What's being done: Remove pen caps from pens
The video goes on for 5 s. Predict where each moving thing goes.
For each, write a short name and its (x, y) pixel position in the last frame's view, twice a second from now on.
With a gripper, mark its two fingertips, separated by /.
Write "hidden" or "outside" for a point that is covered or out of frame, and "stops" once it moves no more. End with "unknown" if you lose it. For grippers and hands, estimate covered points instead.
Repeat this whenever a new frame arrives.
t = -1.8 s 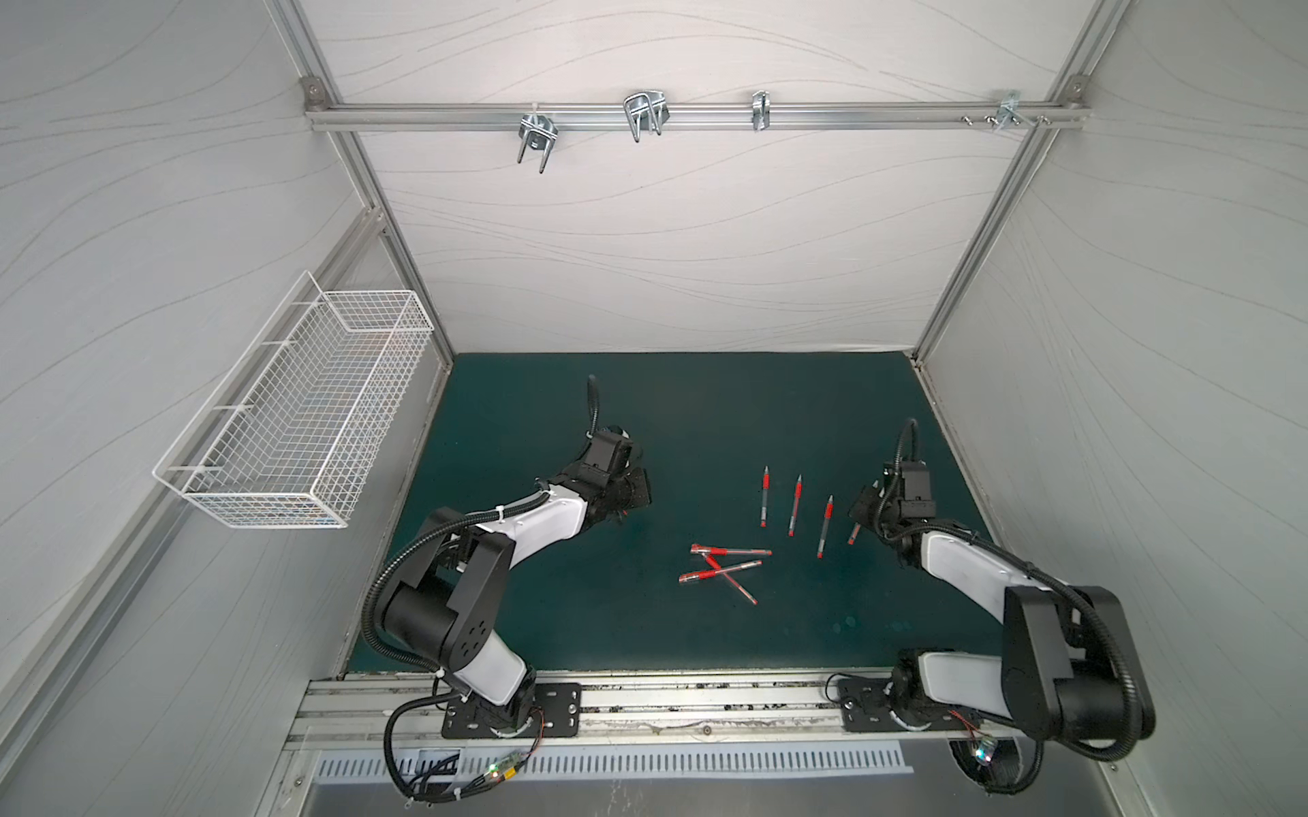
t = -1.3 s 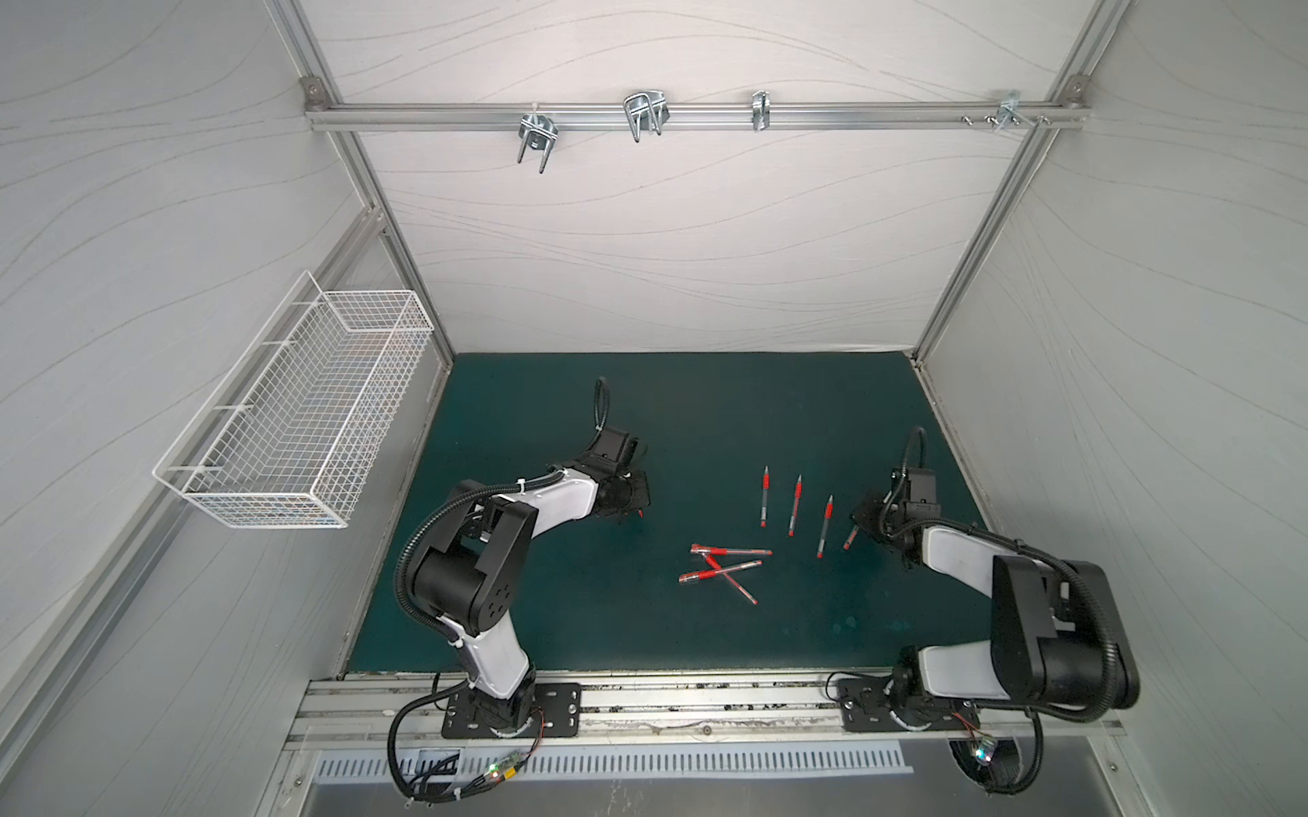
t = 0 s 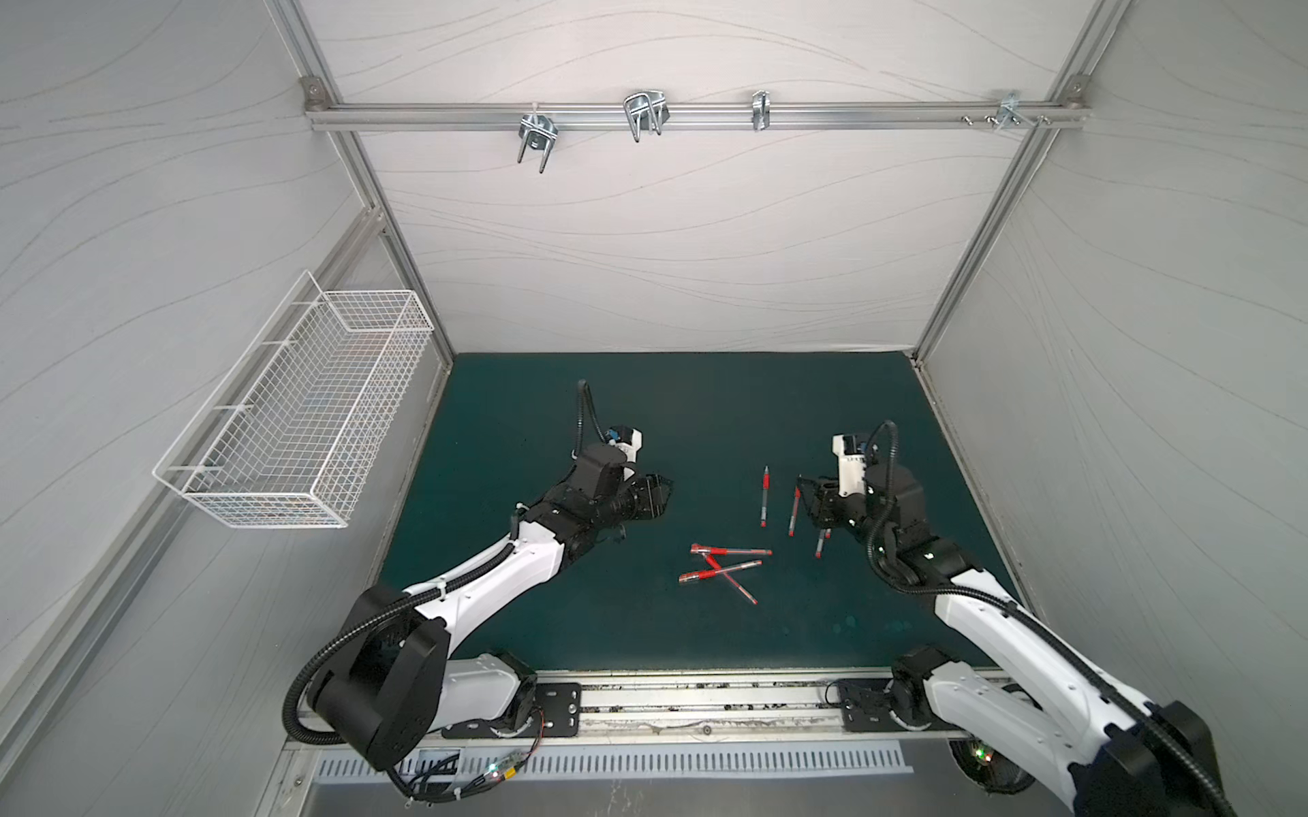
red gel pen: (719, 572) (719, 572) (719, 572) (719, 572) (719, 572) (719, 572) (717, 573) (716, 578) (717, 578) (740, 535) (768, 482)
translucent red pen cap: (689, 578) (689, 578) (689, 578) (689, 578) (689, 578) (688, 577) (684, 572) (683, 571) (683, 567) (715, 507) (758, 445)
left gripper: (672, 482)/(666, 504) (666, 523)/(658, 543) (661, 552)/(653, 569) (662, 559)/(654, 576) (662, 561)/(654, 576) (662, 562)/(654, 576) (662, 562)/(654, 576) (660, 562)/(652, 576) (660, 562)/(652, 576) (668, 515)/(660, 531) (693, 451)/(687, 466)
right gripper: (803, 507)/(797, 480) (750, 523)/(742, 502) (731, 571)/(721, 552) (719, 582)/(711, 565) (709, 580)/(703, 566) (704, 580)/(699, 568) (700, 578)/(699, 568) (697, 579)/(697, 569) (697, 575)/(697, 566) (732, 529)/(728, 521) (764, 476)/(762, 468)

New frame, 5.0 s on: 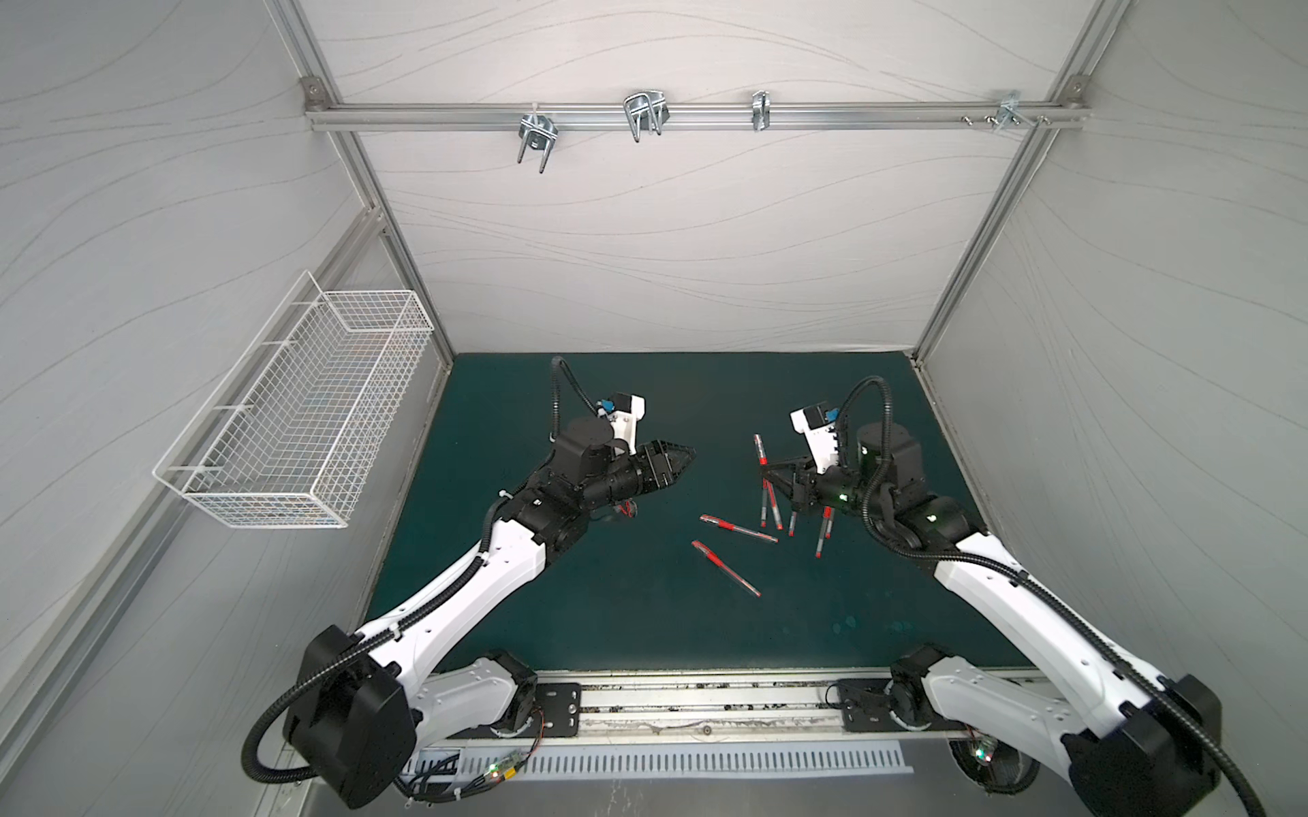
red gel pen: (768, 482) (754, 507) (734, 515) (728, 519) (726, 521) stops
translucent red pen cap: (758, 445) (744, 472) (719, 482) (713, 486) (711, 492) (711, 494) (709, 494) (703, 498) (705, 496) hidden hidden
left gripper: (693, 451)/(687, 466) (699, 472)/(693, 486) (703, 472)/(697, 486) (707, 478)/(703, 490) stops
right gripper: (764, 476)/(762, 468) (750, 502)/(748, 494) (728, 509)/(726, 500) (721, 515)/(719, 507) stops

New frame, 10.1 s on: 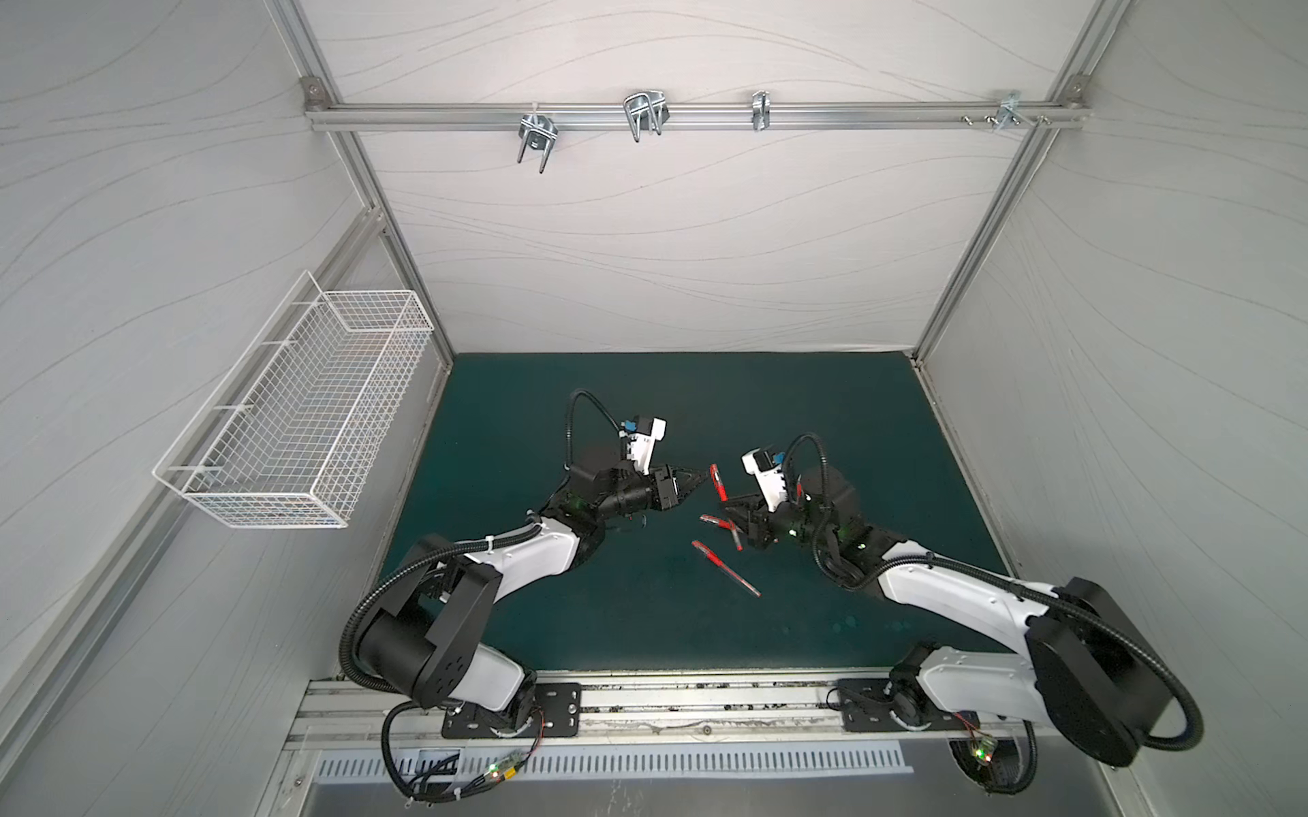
red gel pen: (726, 507) (721, 512) (716, 518) (715, 517) (714, 516) (713, 515) (708, 515) (701, 515) stops
translucent red pen cap: (715, 474) (709, 479) (703, 484) (702, 483) (702, 483) (701, 482) (695, 482) (687, 484) (686, 484) (682, 484) (675, 485)
right gripper: (723, 509)/(721, 500) (718, 513)/(716, 505) (712, 516)/(710, 510) (710, 517)/(708, 510) (710, 517)/(708, 509) (709, 517)/(707, 509) (705, 517)/(703, 509) (697, 517)/(695, 509) stops

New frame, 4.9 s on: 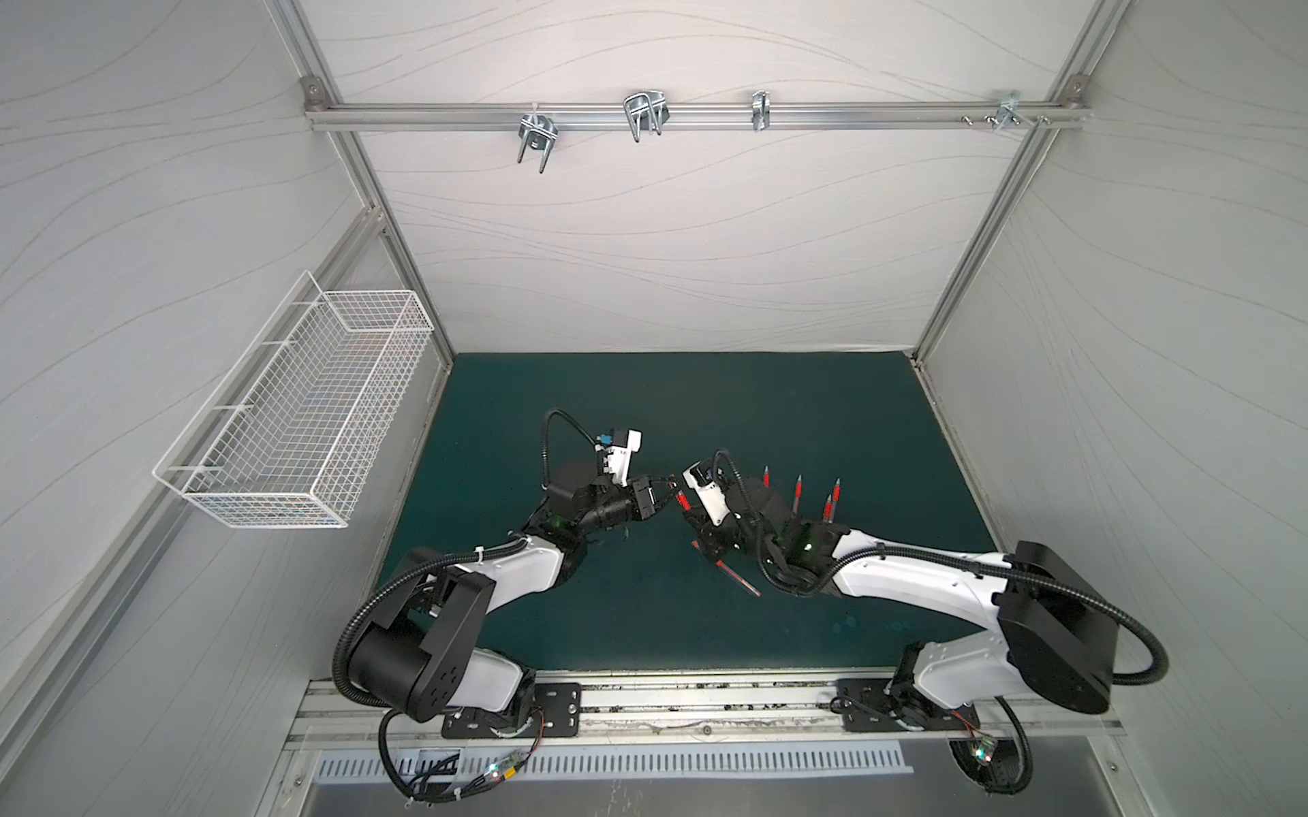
red gel pen: (693, 517) (699, 520) (705, 524) (726, 513) (778, 492) (836, 492) (869, 502) (863, 519) stops
translucent red pen cap: (676, 486) (669, 481) (661, 476) (649, 479) (638, 484) hidden hidden hidden hidden hidden hidden
left gripper: (681, 482)/(679, 488) (673, 476)/(671, 483) (665, 470)/(663, 478) (654, 473)/(651, 481) (643, 481)/(639, 487) (638, 487)/(634, 493) (630, 492)/(626, 498) (620, 494)/(616, 500) (622, 491)/(610, 502) (626, 478)/(615, 497) (629, 477)/(622, 501)
right gripper: (691, 519)/(689, 511) (697, 521)/(695, 513) (703, 524)/(701, 516) (723, 513)/(721, 506) (773, 493)/(772, 487) (829, 498)/(831, 490) (862, 509)/(867, 501) (859, 522)/(865, 516) (856, 526)/(864, 512) (844, 514)/(843, 493) (818, 510)/(809, 485)

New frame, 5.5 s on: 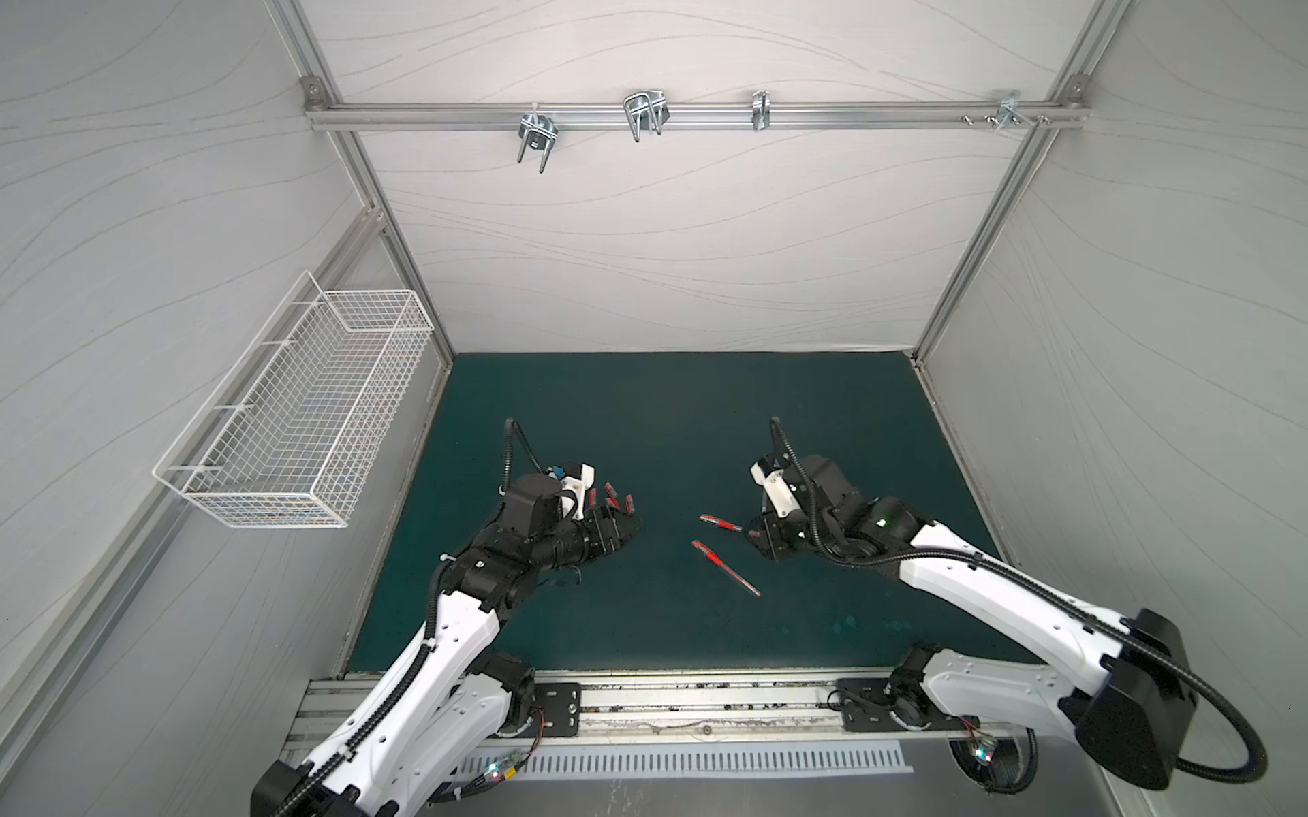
red gel pen: (726, 568) (726, 568) (726, 568) (726, 568) (724, 569) (722, 570) (748, 508) (734, 509) (719, 524) stops
left gripper: (636, 519)/(627, 541) (649, 549)/(639, 568) (654, 555)/(644, 572) (656, 556)/(648, 570) (656, 555)/(649, 569) (656, 554)/(650, 568) (669, 478)/(661, 497) (681, 469)/(672, 488) (689, 480)/(679, 498) (697, 483)/(688, 500) (705, 486)/(696, 502)
right gripper: (752, 547)/(744, 529) (741, 580)/(732, 560) (738, 584)/(732, 564) (719, 575)/(718, 558) (714, 569)/(715, 557) (711, 564)/(713, 556) (742, 501)/(743, 493) (729, 503)/(728, 496) (713, 517)/(711, 511) stops

